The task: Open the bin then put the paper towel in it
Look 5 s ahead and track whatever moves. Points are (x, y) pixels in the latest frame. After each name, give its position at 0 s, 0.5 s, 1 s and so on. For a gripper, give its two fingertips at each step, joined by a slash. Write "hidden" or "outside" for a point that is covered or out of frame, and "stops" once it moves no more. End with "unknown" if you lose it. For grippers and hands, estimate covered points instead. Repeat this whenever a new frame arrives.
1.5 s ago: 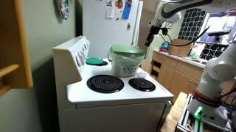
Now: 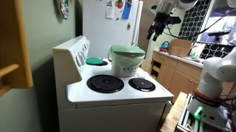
green bin lid: (128, 50) (128, 50) (128, 50) (128, 50) (128, 50) (128, 50) (128, 50) (127, 50) (127, 49) (128, 47) (128, 44)
gripper: (148, 39)/(154, 41) (144, 41)/(151, 46) (140, 45)/(147, 54) (140, 43)/(146, 53) (139, 47)/(141, 58) (135, 47)/(136, 58) (133, 47)/(133, 58) (132, 48)/(132, 58) (132, 45)/(132, 56) (133, 42)/(132, 52) (134, 35)/(132, 45)

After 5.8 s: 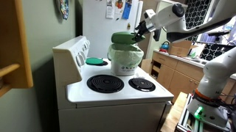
green bin lid: (128, 38) (127, 37) (126, 35) (125, 33) stops
gripper: (135, 29)/(133, 39) (136, 31)/(133, 39) (135, 27)/(129, 34) (136, 24)/(129, 29) (136, 23)/(127, 26) (136, 23)/(127, 26) (136, 21)/(127, 24) (136, 21)/(127, 24) (139, 21)/(131, 24) (146, 26)/(139, 31) (146, 31)/(141, 36)

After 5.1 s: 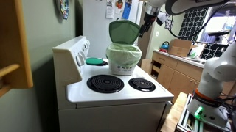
white paper towel: (140, 75) (140, 75) (140, 75) (140, 75) (140, 75) (140, 75) (140, 75) (140, 75) (142, 67) (140, 53) (127, 41)
gripper: (146, 31)/(141, 37) (146, 37)/(143, 41) (153, 52)/(152, 56) (154, 57)/(152, 62) (150, 65)/(146, 70) (146, 71)/(139, 76) (141, 75)/(136, 77) (140, 72)/(139, 73) (145, 64)/(145, 64) (145, 48)/(144, 48) (130, 37)/(130, 37)

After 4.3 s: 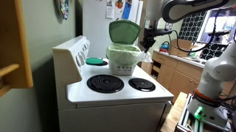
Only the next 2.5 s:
white paper towel: (145, 57) (131, 45) (122, 44) hidden hidden hidden
gripper: (146, 53)/(146, 53) (136, 39)/(136, 39) (124, 39)/(124, 39) (126, 41)/(122, 40) (140, 39)/(131, 39) (146, 38)/(137, 40)

